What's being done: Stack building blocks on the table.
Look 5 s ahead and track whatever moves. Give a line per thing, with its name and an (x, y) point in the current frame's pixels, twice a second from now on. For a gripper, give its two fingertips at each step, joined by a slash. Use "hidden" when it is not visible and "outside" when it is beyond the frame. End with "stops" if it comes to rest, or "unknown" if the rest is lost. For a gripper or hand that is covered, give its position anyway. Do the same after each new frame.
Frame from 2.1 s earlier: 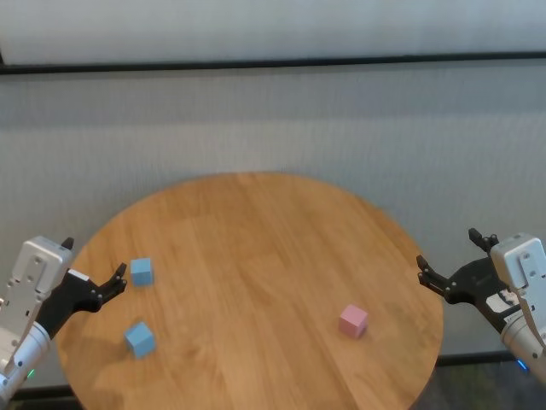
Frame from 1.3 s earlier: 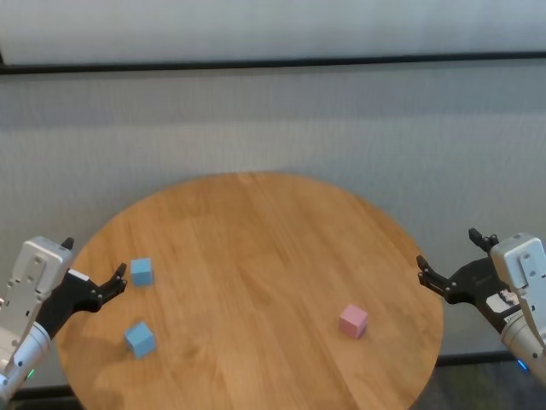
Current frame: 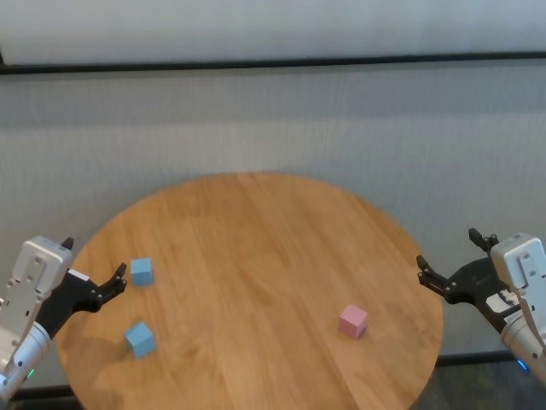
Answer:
robot's left gripper: (71, 234)/(120, 259) (70, 239)/(118, 265) (79, 261)/(122, 293) (92, 281)/(131, 317) (89, 280)/(129, 315) (82, 274)/(123, 308) (84, 273)/(123, 307) (89, 281)/(127, 314) (107, 292)/(141, 326) (123, 304)/(153, 340) (128, 307)/(157, 344)

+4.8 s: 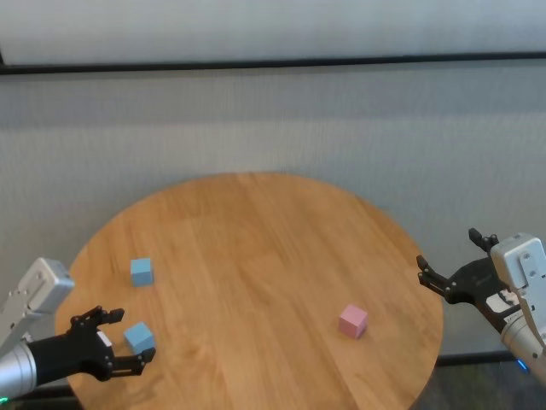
light blue cube: (140, 339) (140, 339) (140, 339) (140, 339) (140, 339) (140, 339) (140, 339) (139, 339) (149, 336) (175, 329) (206, 324)
robot's left gripper: (127, 307)/(156, 344) (130, 307)/(158, 344) (132, 306)/(161, 342) (134, 309)/(163, 342) (133, 313)/(162, 345) (130, 318)/(159, 349) (130, 321)/(157, 349) (135, 325)/(154, 344) (139, 327)/(152, 341) (163, 323)/(174, 336) (209, 315)/(219, 330)

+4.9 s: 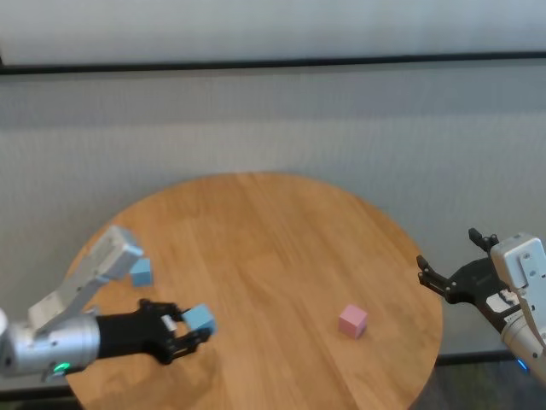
light blue cube: (199, 321) (235, 333) (243, 332) (241, 338) (240, 344) (239, 348) stops
robot's left gripper: (201, 316)/(211, 330) (233, 319)/(243, 335) (245, 325)/(253, 341) (249, 329)/(257, 346) (248, 326)/(259, 350) (244, 313)/(262, 349) (209, 261)/(239, 291) (132, 212)/(173, 230) (101, 206)/(145, 221) (107, 206)/(151, 222) (110, 207)/(153, 223)
robot's right gripper: (420, 258)/(467, 234) (420, 258)/(467, 234) (420, 258)/(467, 234) (420, 258)/(467, 234) (420, 258)/(467, 234) (420, 258)/(467, 234) (420, 258)/(467, 234) (420, 258)/(467, 234) (417, 260)/(464, 237) (396, 284)/(439, 261) (368, 321)/(407, 293)

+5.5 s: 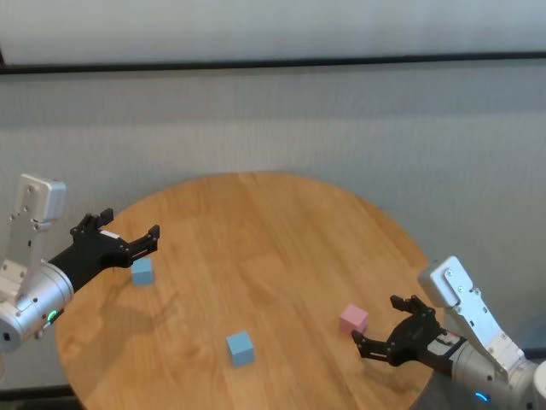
pink cube: (353, 321) (353, 321) (353, 321) (353, 321) (353, 321) (353, 321) (342, 312) (329, 300) (316, 289) (259, 309) (244, 320)
robot's right gripper: (353, 333)/(390, 303) (345, 331)/(381, 302) (341, 325)/(376, 298) (339, 324)/(373, 297) (334, 324)/(368, 298) (334, 323)/(365, 299) (339, 319)/(361, 303) (337, 310)/(351, 299) (296, 298)/(309, 286) (241, 313)/(254, 299) (226, 324)/(238, 310)

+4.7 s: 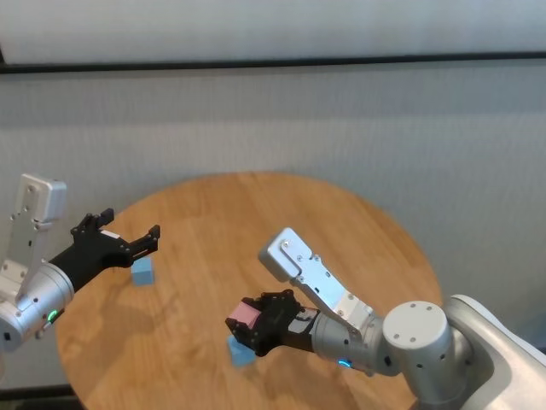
pink cube: (245, 319) (243, 321) (240, 324) (238, 327) (236, 330) (236, 330) stops
robot's right gripper: (231, 320)/(243, 305) (225, 325)/(238, 311) (223, 327)/(236, 314) (221, 331)/(233, 317) (219, 335)/(231, 322) (218, 337)/(231, 323) (220, 336)/(232, 323) (221, 336)/(233, 323) (220, 336)/(233, 322) (216, 340)/(236, 318) (209, 327)/(239, 293)

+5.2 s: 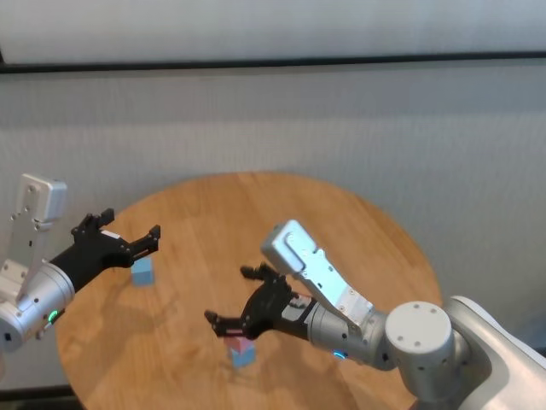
robot's left gripper: (111, 207)/(155, 223) (111, 207)/(155, 223) (116, 212)/(159, 228) (126, 233)/(170, 248) (112, 243)/(158, 254) (108, 247)/(154, 258) (111, 251)/(157, 263) (115, 253)/(160, 266) (122, 258)/(167, 270) stops
robot's right gripper: (212, 303)/(246, 267) (277, 211)/(322, 183) (321, 182)/(369, 158) (316, 185)/(364, 160) (313, 186)/(361, 161) stops

